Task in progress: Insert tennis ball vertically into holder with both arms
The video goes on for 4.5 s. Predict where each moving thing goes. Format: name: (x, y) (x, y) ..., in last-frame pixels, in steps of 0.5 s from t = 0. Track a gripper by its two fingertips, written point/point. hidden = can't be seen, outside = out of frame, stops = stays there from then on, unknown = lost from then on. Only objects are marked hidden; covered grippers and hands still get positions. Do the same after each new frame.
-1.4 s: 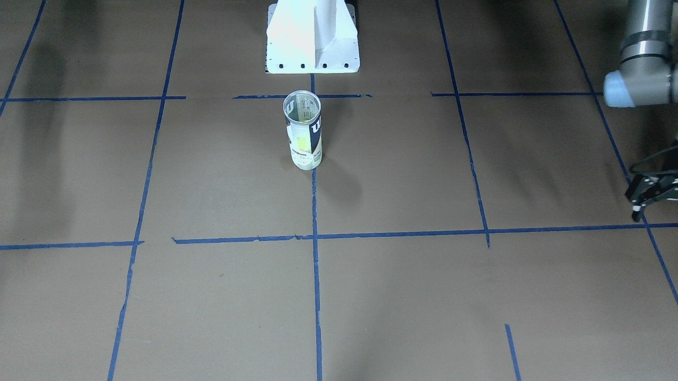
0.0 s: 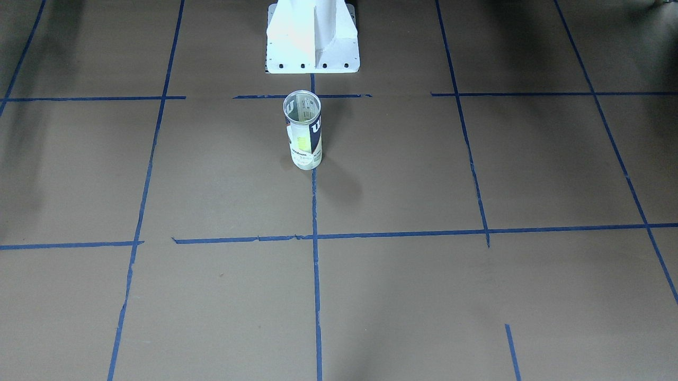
robot's left gripper: outside outside outside outside/(673, 99) stops

